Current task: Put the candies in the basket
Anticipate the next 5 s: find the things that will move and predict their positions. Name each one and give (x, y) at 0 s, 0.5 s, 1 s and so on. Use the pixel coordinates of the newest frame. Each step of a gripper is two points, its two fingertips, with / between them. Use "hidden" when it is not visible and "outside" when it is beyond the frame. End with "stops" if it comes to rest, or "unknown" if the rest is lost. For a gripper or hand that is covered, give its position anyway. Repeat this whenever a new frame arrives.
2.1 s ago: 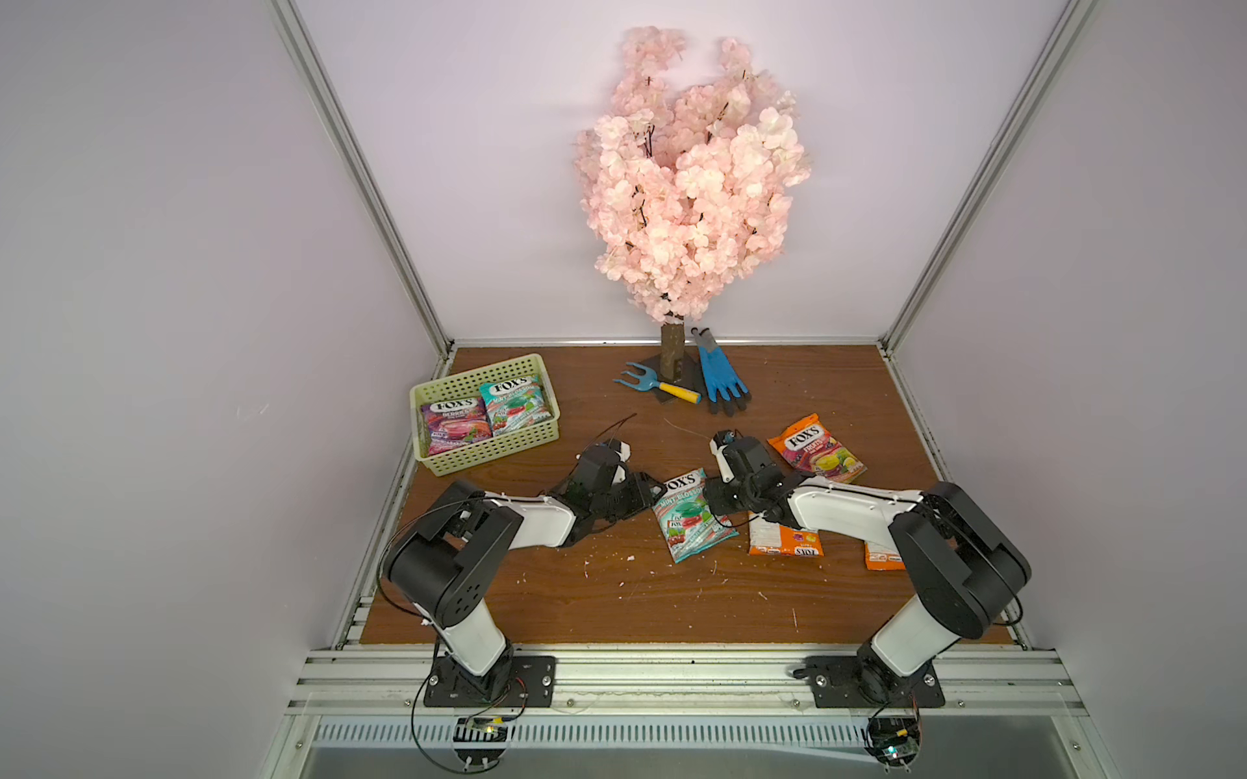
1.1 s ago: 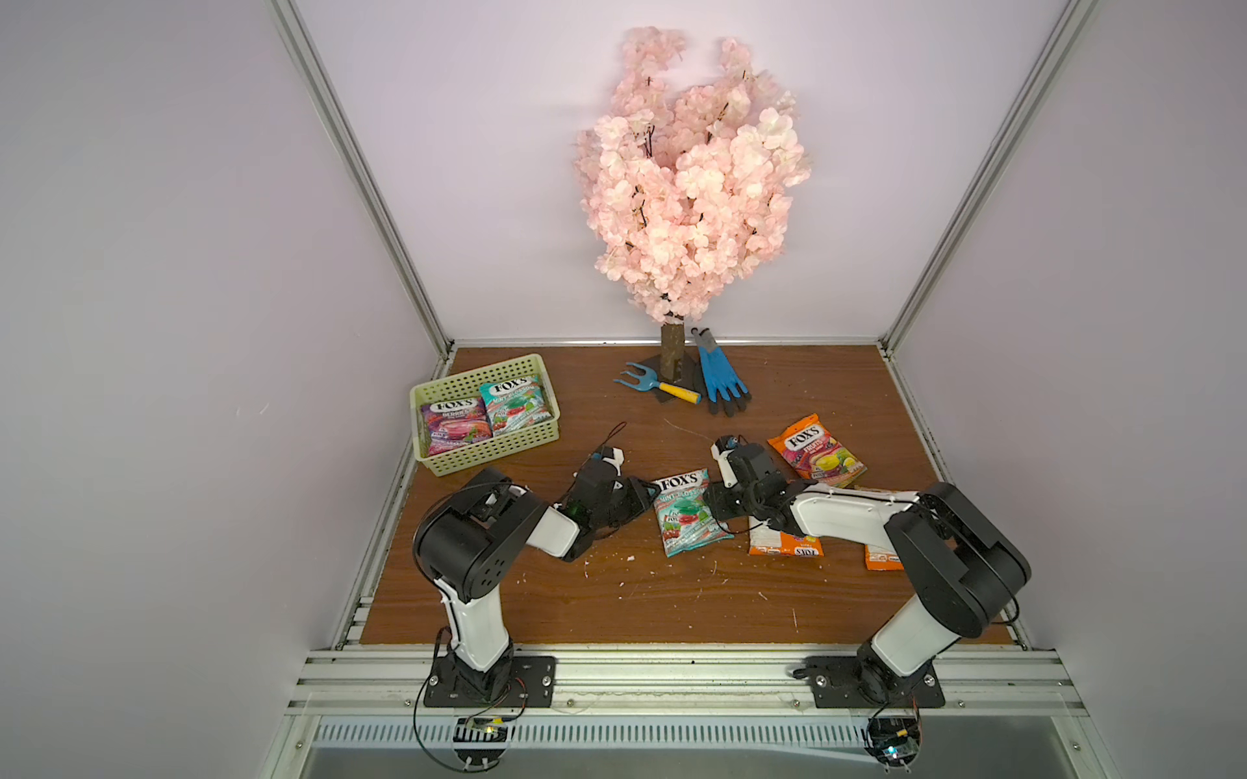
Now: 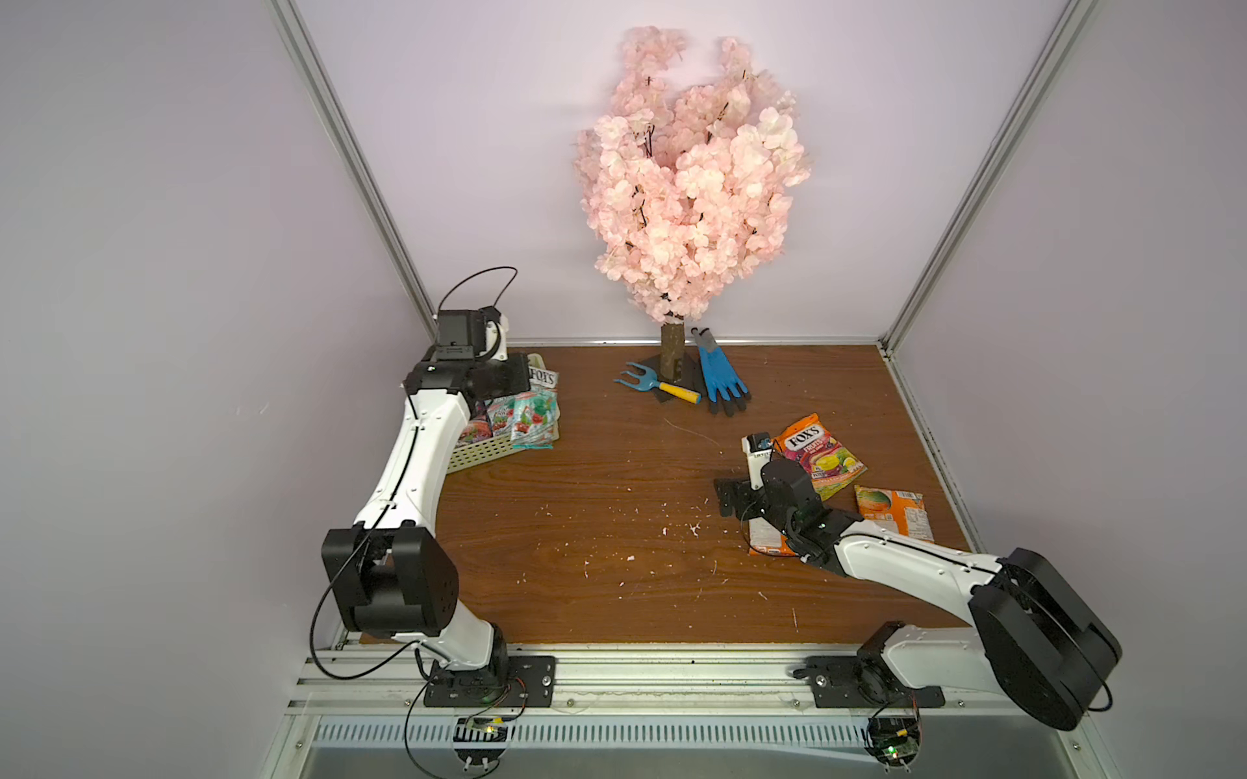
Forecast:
green Fox's candy bag: (532, 409) (490, 413) (463, 416) stops
orange Fox's candy bag: (783, 518) (783, 518) (783, 518) (783, 518) (783, 518) (783, 518) (783, 518) (783, 518) (781, 515) (748, 505) (728, 505)
robot's left gripper: (526, 375)/(527, 374) (473, 392)/(474, 391) (440, 393)/(441, 392) (420, 393)/(437, 390) (405, 369)/(451, 355) (431, 387)/(473, 365) (507, 404)/(548, 398) (541, 403)/(588, 419) (540, 400)/(587, 416) (590, 433)/(610, 458) (652, 475)/(659, 508)
robot's right gripper: (714, 482)/(756, 472) (714, 477)/(757, 468) (712, 476)/(754, 467) (711, 479)/(753, 470) (736, 481)/(783, 481) (769, 504)/(800, 503) (736, 512)/(754, 483) (780, 562)/(785, 535) (780, 543)/(780, 542) (741, 513)/(741, 512) (711, 500)/(711, 500)

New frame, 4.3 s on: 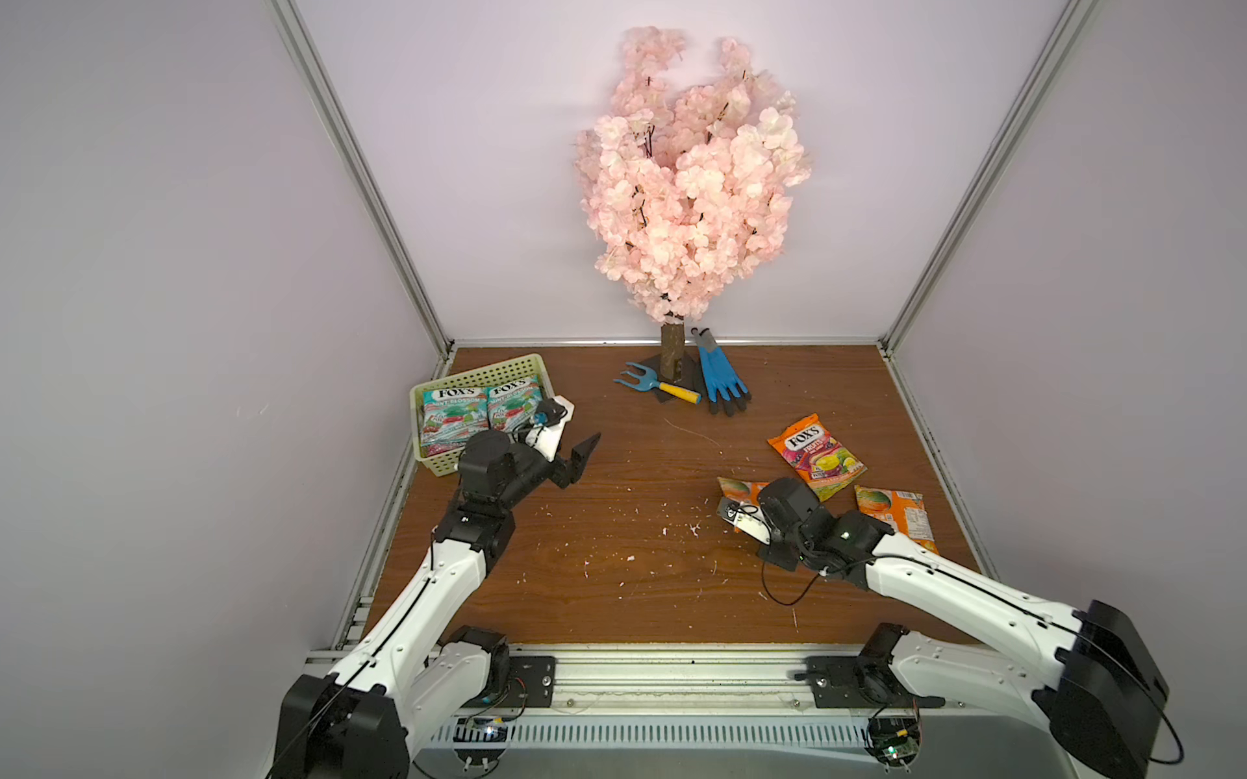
orange Fox's candy bag: (756, 504) (736, 505) (716, 506) (699, 506) (699, 506) (694, 504) (631, 388) (525, 389) (513, 393) stops
robot's left gripper: (572, 415)/(599, 436) (636, 460)/(647, 495) (668, 478)/(672, 509) (692, 490)/(692, 522) (693, 495)/(694, 512) (691, 496)/(691, 497) (609, 367)/(611, 368) (495, 351)/(496, 350) (502, 363)/(503, 362) (485, 386)/(485, 386) (473, 386)/(490, 375)
robot's right gripper: (760, 524)/(760, 523) (724, 510)/(724, 510) (704, 501)/(705, 501) (704, 498)/(705, 498) (704, 498)/(704, 498) (702, 498)/(704, 495) (730, 438)/(779, 412) (726, 458)/(773, 436) (723, 457)/(770, 434) stops

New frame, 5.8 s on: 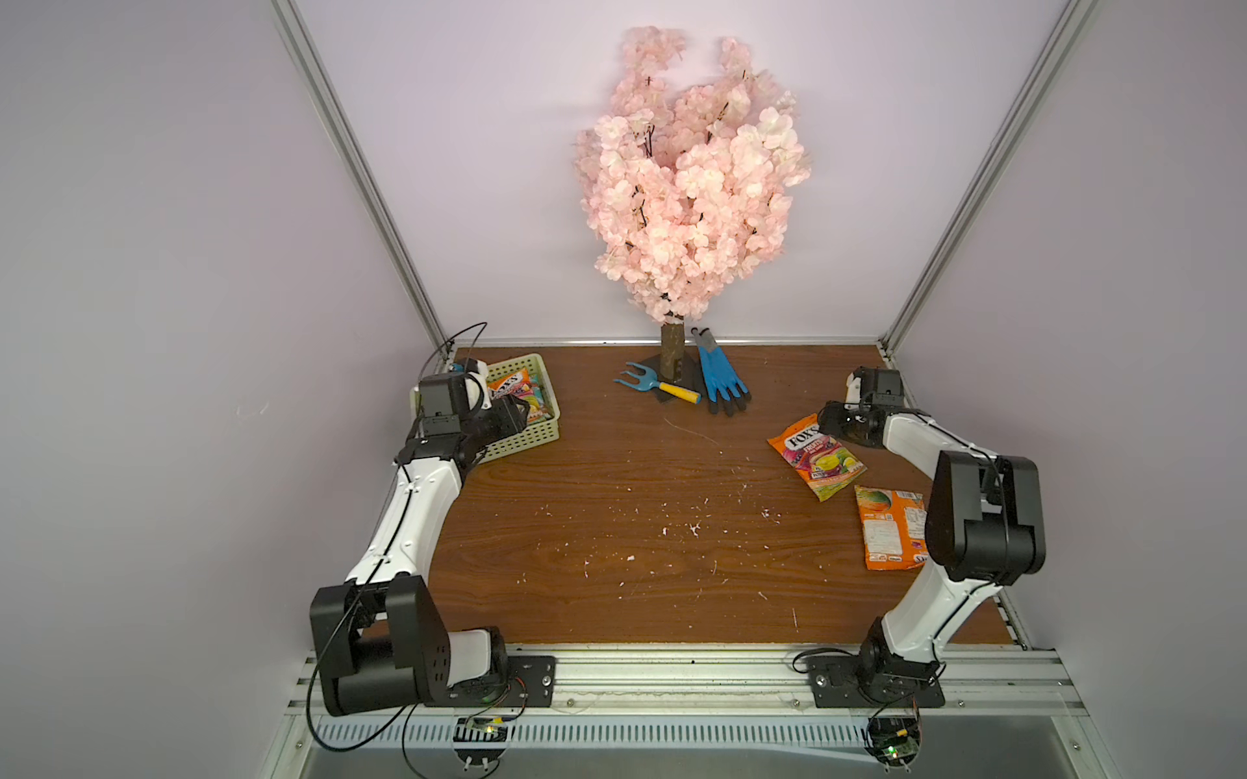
orange Fox's candy bag: (816, 456) (807, 457) (779, 461) (707, 494) (685, 498) (688, 493) (671, 482) (592, 417) (517, 409) (482, 408) (462, 407)
robot's left gripper: (508, 414)/(528, 405) (608, 452)/(626, 448) (631, 470)/(648, 465) (628, 486)/(646, 477) (643, 499)/(656, 486) (655, 472)/(656, 471) (638, 459)/(638, 459) (585, 380)/(585, 380) (487, 387)/(488, 387) (450, 381)/(451, 381) (421, 384)/(421, 384)
robot's right gripper: (820, 418)/(844, 425) (827, 432)/(852, 439) (806, 443)/(817, 446) (723, 475)/(723, 475) (698, 478)/(698, 479) (700, 479)/(701, 479) (701, 443)/(728, 446) (721, 437)/(762, 428) (733, 452)/(774, 442) (729, 450)/(770, 440) (723, 456)/(764, 444)

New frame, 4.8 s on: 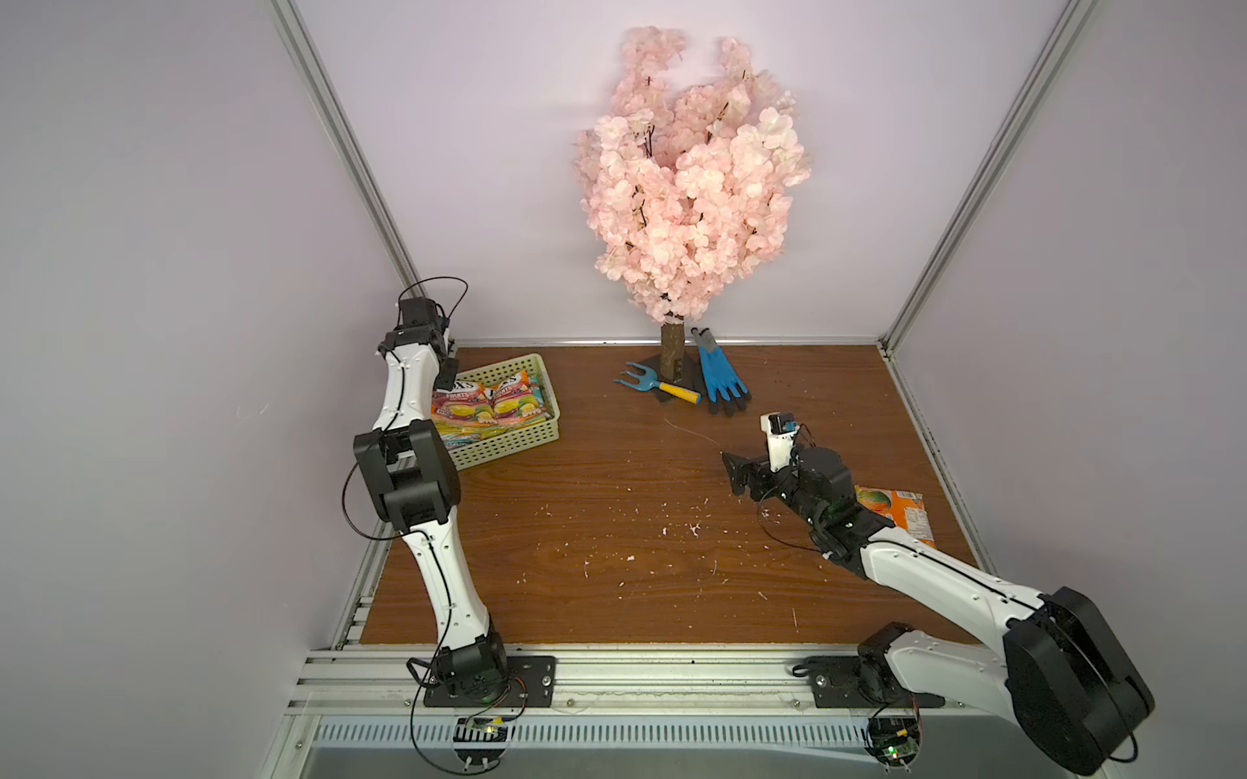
orange Fox's candy bag: (896, 530) (896, 530) (896, 530) (896, 530) (896, 529) (862, 517) (789, 507) (755, 504) (754, 504) (752, 503) (741, 495)
robot's left gripper: (426, 382)/(427, 382) (412, 383)/(429, 387) (397, 357)/(430, 359) (427, 362)/(479, 352) (442, 386)/(484, 368) (595, 429)/(628, 444) (640, 452)/(664, 472) (686, 480)/(703, 504) (688, 476)/(705, 500) (688, 476)/(705, 500) (703, 491)/(716, 518)
robot's right gripper: (724, 454)/(764, 443) (723, 458)/(764, 447) (740, 449)/(784, 448) (853, 459)/(898, 488) (910, 498)/(950, 539) (874, 488)/(913, 523) (769, 479)/(805, 505) (791, 501)/(817, 521) (787, 514)/(804, 534) (783, 511)/(793, 524) (776, 499)/(777, 499)

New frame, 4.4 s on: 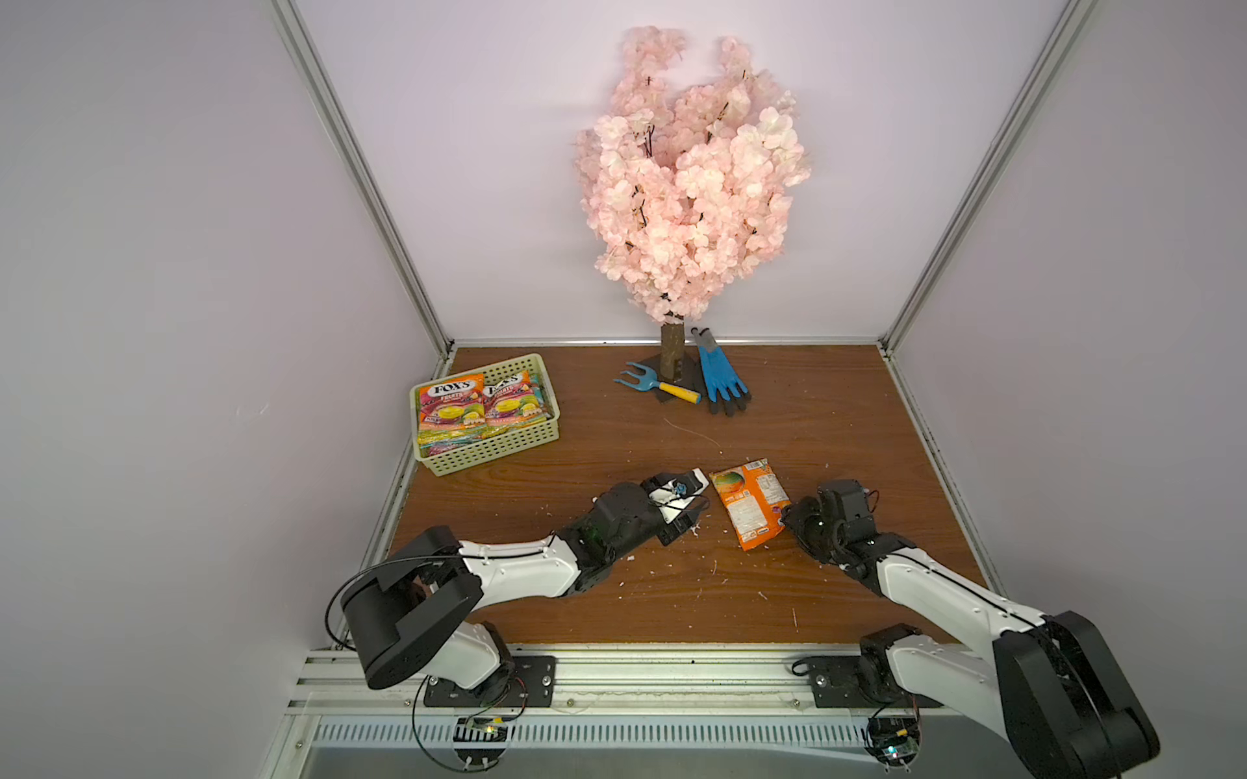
orange Fox's candy bag: (754, 504) (743, 497) (732, 489) (726, 486) (727, 487) (727, 482) (665, 421) (573, 390) (533, 396) (522, 397) (514, 395)
robot's left gripper: (688, 476)/(705, 500) (697, 488)/(711, 513) (718, 511)/(727, 545) (698, 493)/(716, 524) (710, 491)/(723, 513) (720, 501)/(720, 502) (660, 400)/(661, 401) (550, 363)/(551, 363) (505, 362)/(506, 362) (495, 376)/(496, 376) (481, 373)/(483, 373)
robot's right gripper: (782, 509)/(796, 526) (781, 509)/(781, 509) (762, 472)/(763, 473) (762, 476)/(762, 476) (763, 476)/(763, 477) (763, 475)/(764, 477) (767, 398)/(806, 411) (757, 432)/(802, 434) stops

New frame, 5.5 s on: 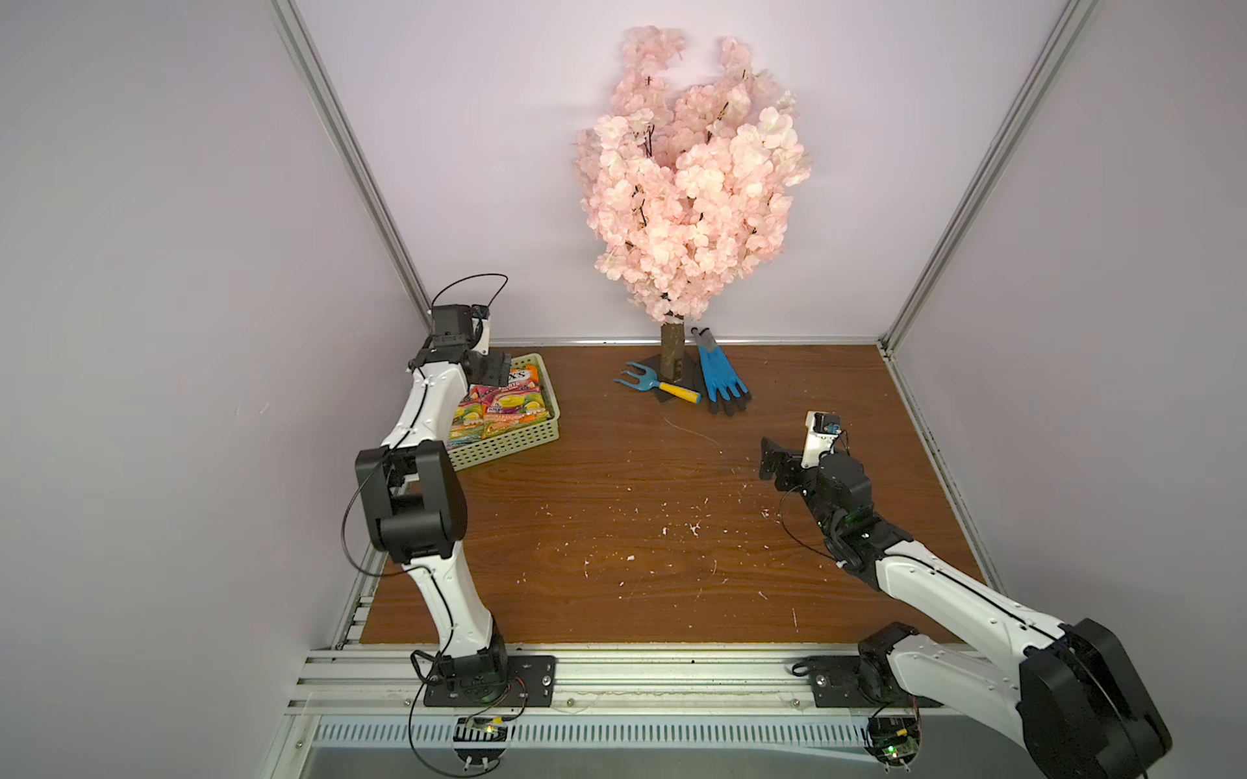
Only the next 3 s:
robot's left gripper: (464, 364)/(503, 369) (487, 405)/(533, 412) (491, 440)/(537, 447) (497, 449)/(544, 452) (489, 452)/(537, 451) stops
robot's right gripper: (763, 439)/(810, 441) (788, 430)/(841, 431) (825, 456)/(878, 460) (810, 451)/(861, 449) stops

